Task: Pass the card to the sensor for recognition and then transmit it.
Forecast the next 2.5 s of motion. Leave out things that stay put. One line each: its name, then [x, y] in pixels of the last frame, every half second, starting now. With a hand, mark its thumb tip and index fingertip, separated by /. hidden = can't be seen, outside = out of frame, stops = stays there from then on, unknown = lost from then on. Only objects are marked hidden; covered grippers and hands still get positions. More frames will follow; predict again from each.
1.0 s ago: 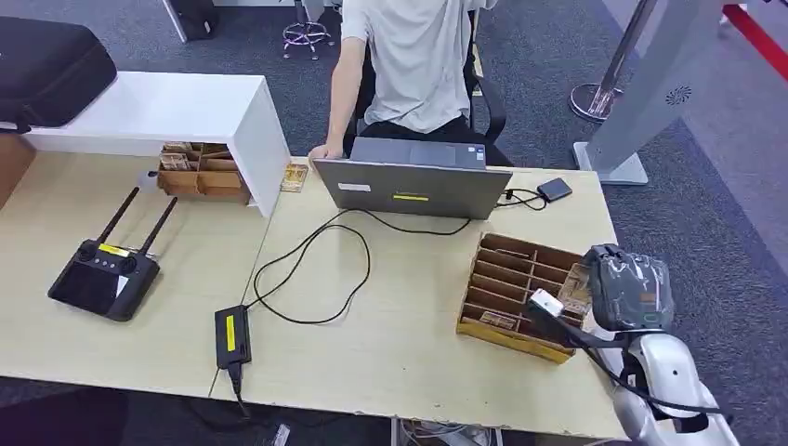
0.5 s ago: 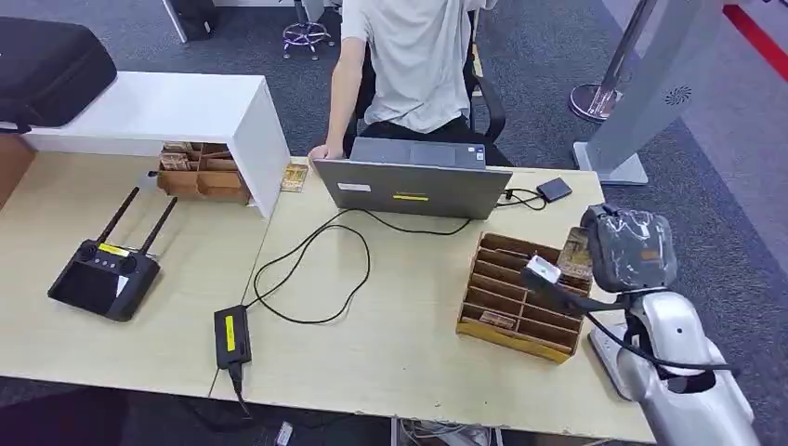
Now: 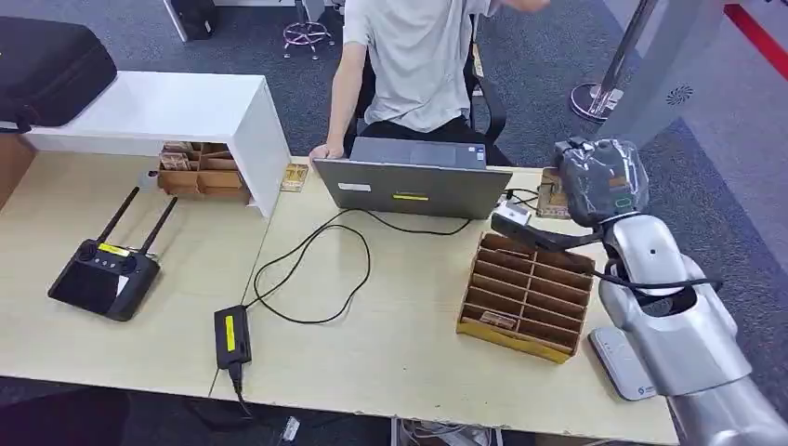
small tan printed card: [555, 193] [523, 161] [520, 152] [516, 142] [421, 99] [344, 98]
five-fingered robot hand: [564, 200]/[559, 172] [533, 168]/[526, 139] [528, 158]/[518, 124] [522, 148]/[510, 108] [519, 148]/[498, 69] [529, 174]/[500, 89]
human hand on the left: [336, 161]/[315, 171] [420, 116]/[415, 128] [454, 134]/[460, 144] [488, 153]/[505, 160] [414, 110]/[415, 99] [345, 101]/[349, 105]
human hand on the right: outside [462, 118]/[465, 127] [448, 124]/[448, 134] [435, 131]/[431, 142] [431, 132]/[431, 142] [428, 130]/[425, 140]

